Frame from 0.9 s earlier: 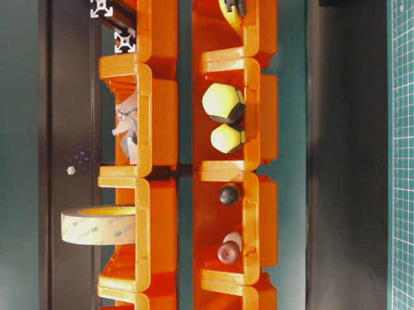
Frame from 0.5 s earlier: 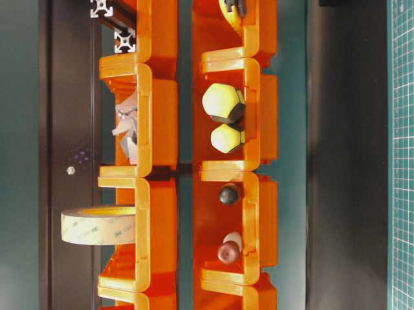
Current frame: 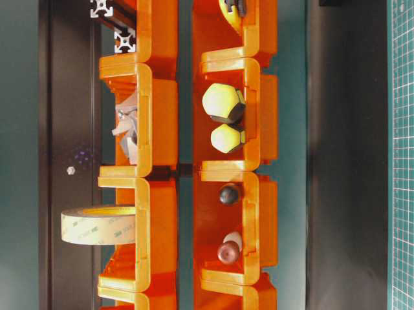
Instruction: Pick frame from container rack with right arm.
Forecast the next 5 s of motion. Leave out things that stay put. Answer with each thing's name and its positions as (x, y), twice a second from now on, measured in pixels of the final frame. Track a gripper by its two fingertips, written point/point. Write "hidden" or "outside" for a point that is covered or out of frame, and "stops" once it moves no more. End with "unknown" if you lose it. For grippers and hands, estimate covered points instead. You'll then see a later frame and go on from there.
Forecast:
black aluminium extrusion frame: (123, 23) (123, 23) (123, 23) (123, 23) (123, 23) (121, 23) (120, 23) (104, 13) (35, 27) (117, 76) (337, 131)
black robot gripper: outside outside outside outside outside outside (102, 21)/(110, 3) (69, 11)/(82, 1) outside outside (289, 99)/(351, 74)

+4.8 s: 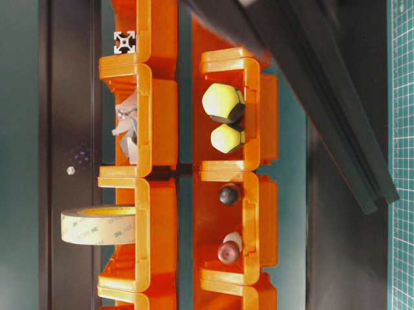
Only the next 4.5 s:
black aluminium extrusion frame: (320, 97) (363, 183) hidden hidden hidden hidden hidden hidden hidden hidden
black robot gripper: (267, 54)/(336, 29) (322, 166)/(373, 142) outside outside outside outside outside outside (354, 111)/(387, 88) (255, 67)/(305, 57)

